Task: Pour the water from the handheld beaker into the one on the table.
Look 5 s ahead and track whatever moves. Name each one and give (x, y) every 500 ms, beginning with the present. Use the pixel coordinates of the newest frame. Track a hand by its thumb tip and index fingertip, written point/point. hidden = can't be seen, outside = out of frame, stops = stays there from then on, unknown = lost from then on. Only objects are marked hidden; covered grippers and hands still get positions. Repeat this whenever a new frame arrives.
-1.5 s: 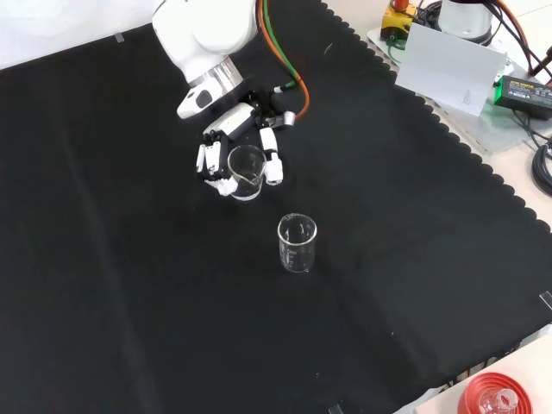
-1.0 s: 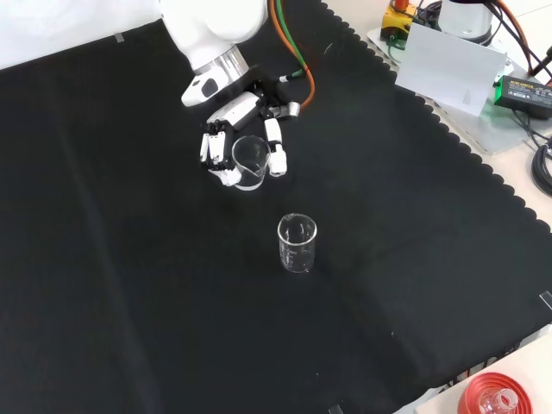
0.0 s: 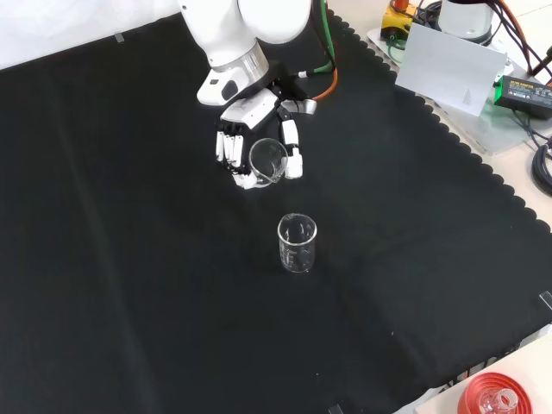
clear glass beaker: (267, 162) (273, 167) (279, 173) (285, 178) (288, 184) (291, 189) (291, 190) (292, 193) stops
white five-fingered robot hand: (292, 175)/(246, 171) (298, 180)/(252, 177) (304, 185)/(257, 183) (310, 191)/(263, 190) (312, 197)/(267, 198) (314, 202)/(269, 203) (313, 203)/(269, 205) (314, 204)/(271, 208) stops

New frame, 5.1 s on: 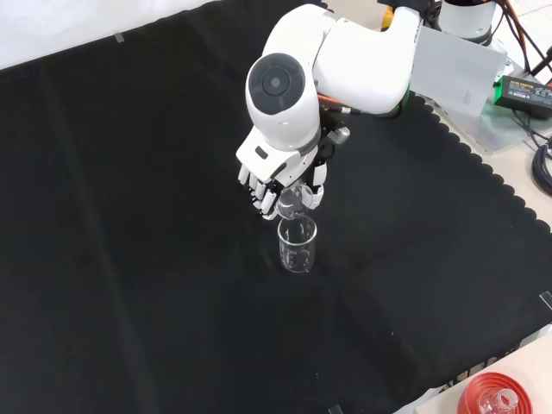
white five-fingered robot hand: (312, 205)/(270, 212) (312, 205)/(270, 212) (312, 205)/(269, 213) (311, 204)/(269, 213) (311, 204)/(269, 214) (312, 205)/(270, 216) (314, 204)/(272, 217) (316, 203)/(274, 218) (320, 203)/(277, 219) stops

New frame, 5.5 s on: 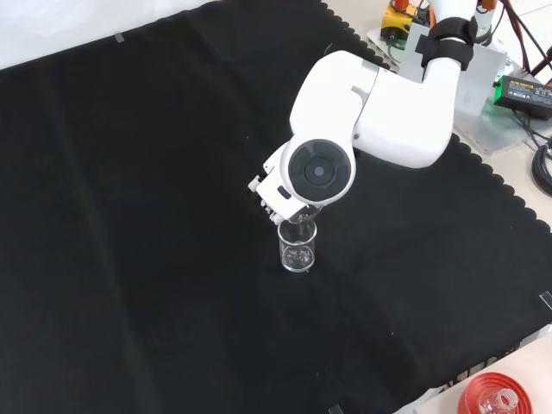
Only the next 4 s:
clear glass beaker: (301, 198) (301, 198) (301, 198) (300, 198) (299, 198) (301, 191) (297, 181) (294, 178) (292, 178)
white five-fingered robot hand: (323, 203)/(280, 222) (323, 203)/(280, 222) (323, 203)/(280, 222) (322, 203)/(280, 221) (322, 203)/(279, 220) (323, 197)/(279, 211) (318, 190)/(274, 198) (315, 190)/(270, 193) (313, 191)/(268, 192)

